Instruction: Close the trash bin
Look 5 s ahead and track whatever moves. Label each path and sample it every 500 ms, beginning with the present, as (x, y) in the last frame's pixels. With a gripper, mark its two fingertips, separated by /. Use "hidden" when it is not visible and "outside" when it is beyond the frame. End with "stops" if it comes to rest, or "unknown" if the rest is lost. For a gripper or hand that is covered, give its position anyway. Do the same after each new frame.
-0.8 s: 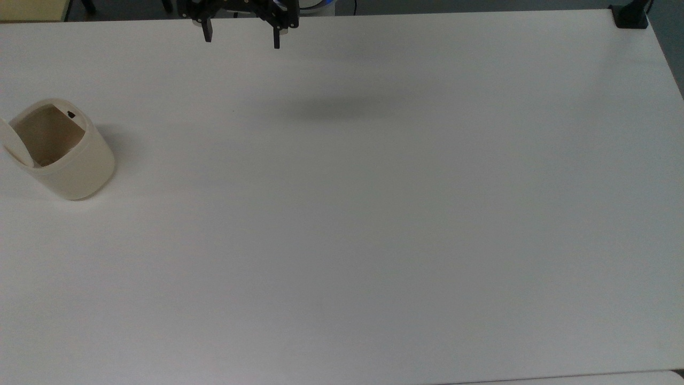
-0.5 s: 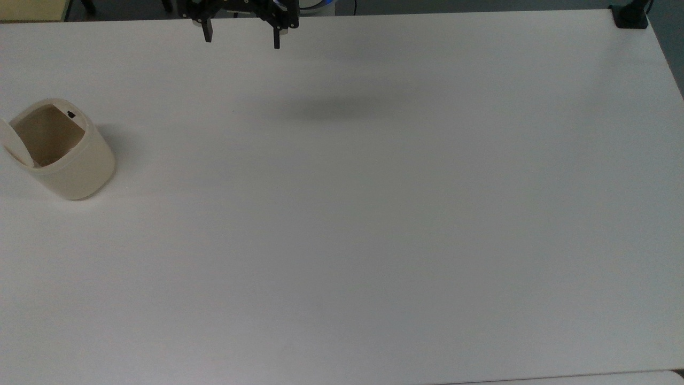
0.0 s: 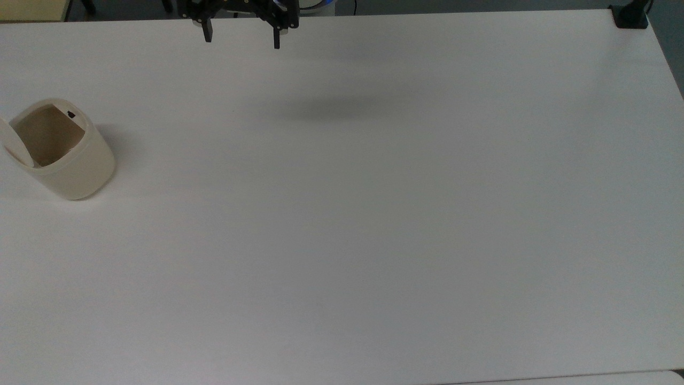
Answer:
cream hinged bin lid: (13, 142) (13, 142) (13, 142) (13, 142) (13, 142) (13, 142) (13, 142) (13, 142) (14, 140) (24, 133) (39, 134)
gripper: (213, 40)/(275, 45) (222, 45)/(267, 48) (246, 51)/(247, 51) (221, 51)/(221, 51) (115, 64)/(116, 64) (16, 67)/(16, 67) outside outside outside (10, 110)/(10, 110) (41, 123)/(42, 123)

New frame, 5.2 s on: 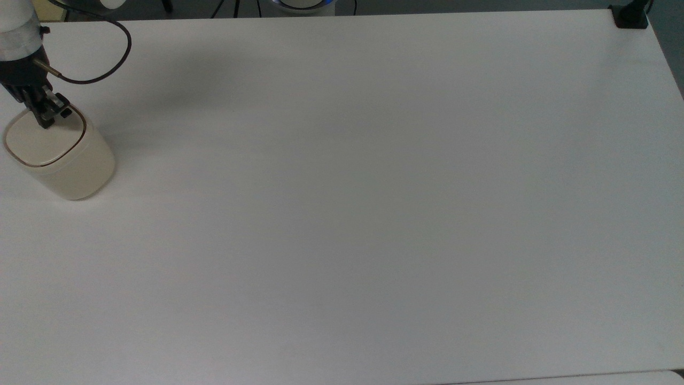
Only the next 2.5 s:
gripper: (49, 128)/(49, 128) (51, 129)/(51, 129) (52, 129)/(52, 129) (83, 107)/(85, 108) (184, 74)/(185, 75) (247, 35)/(253, 35)

